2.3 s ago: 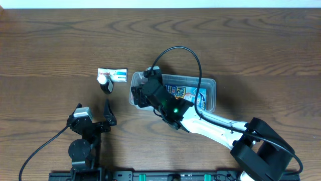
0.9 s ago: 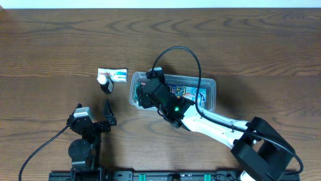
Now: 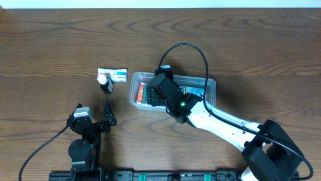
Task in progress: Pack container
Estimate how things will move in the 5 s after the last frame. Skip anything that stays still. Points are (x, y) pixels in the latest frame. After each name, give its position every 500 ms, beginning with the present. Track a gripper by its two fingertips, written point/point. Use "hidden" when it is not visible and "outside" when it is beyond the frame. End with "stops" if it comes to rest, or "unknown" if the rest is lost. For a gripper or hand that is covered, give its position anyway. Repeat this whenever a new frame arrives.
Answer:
left gripper: (79, 104)/(107, 99) (79, 104)/(107, 99) (79, 104)/(107, 99) (79, 104)/(107, 99) (80, 105)/(109, 100) (78, 97)/(109, 93) (78, 75)/(108, 75) (85, 72)/(111, 71) (92, 79)/(113, 77) (96, 82)/(112, 80) (99, 82)/(110, 80)
right gripper: (150, 102)/(151, 85) (154, 104)/(156, 89) (172, 83)/(176, 67) (215, 53)/(226, 36) (246, 55)/(259, 39) (250, 57)/(264, 41) stops

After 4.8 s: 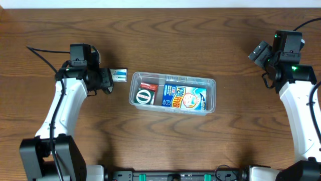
dark bottle with white cap: (106, 85) (107, 85) (106, 84) (121, 77) (151, 86) (157, 94) stops
left gripper: (99, 82)/(110, 80) (99, 82)/(111, 80) (99, 82)/(110, 80) (115, 72)/(120, 81) (148, 79)/(145, 91) (153, 91)/(160, 95) (152, 92)/(161, 95) (151, 92)/(161, 94) (150, 91)/(162, 94) (122, 74)/(141, 79) (102, 66)/(122, 68)

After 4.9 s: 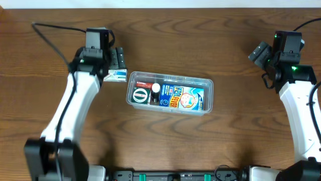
white Panadol box: (112, 75) (112, 75) (113, 76) (113, 77) (113, 77) (115, 81) (112, 73) (130, 77) (167, 94) (188, 101) (185, 100)
left gripper: (100, 65)/(122, 65) (107, 68)/(121, 80) (108, 69)/(121, 83) (109, 69)/(120, 85) (109, 69)/(119, 88) (110, 76)/(120, 85) (105, 71)/(118, 76) (123, 74)/(136, 80) (160, 88)/(171, 99) (181, 96)/(185, 108) (181, 94)/(183, 107)

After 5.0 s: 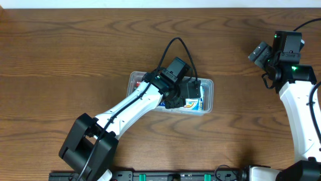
left gripper: (181, 94)/(183, 107) (181, 94)/(184, 106) (182, 94)/(184, 106) (182, 93)/(185, 106) (183, 93)/(185, 106) (183, 92)/(186, 107) (183, 88)/(188, 106) (183, 82)/(192, 104) (146, 98)/(164, 120) (102, 114)/(129, 133) (96, 91)/(126, 103)

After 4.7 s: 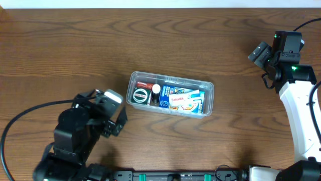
left gripper: (95, 90)/(125, 105) (97, 91)/(126, 101) (95, 95)/(123, 102) (93, 97)/(121, 104) stops
right gripper: (249, 57)/(263, 42) (249, 57)/(263, 42) (249, 57)/(263, 42) (249, 57)/(263, 42) (249, 57)/(263, 42) (249, 57)/(263, 42) (259, 56)/(275, 40) (257, 83)/(272, 63) (235, 89)/(267, 84) (230, 100)/(260, 96) (230, 102)/(260, 97)

